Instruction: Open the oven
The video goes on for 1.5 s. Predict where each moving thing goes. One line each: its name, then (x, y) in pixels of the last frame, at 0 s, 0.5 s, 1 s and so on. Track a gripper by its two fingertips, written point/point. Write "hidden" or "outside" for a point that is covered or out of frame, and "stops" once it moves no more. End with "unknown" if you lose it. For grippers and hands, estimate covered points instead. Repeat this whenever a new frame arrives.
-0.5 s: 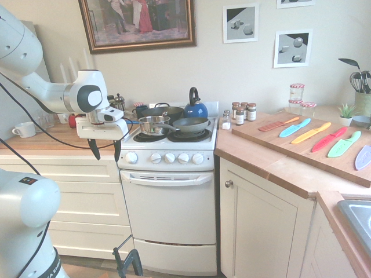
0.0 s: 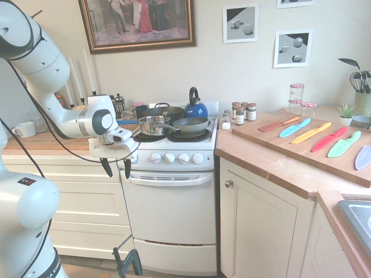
robot gripper: (111, 177)/(128, 178) (137, 181)/(152, 184) (146, 181)/(161, 182) (147, 186)/(165, 186)

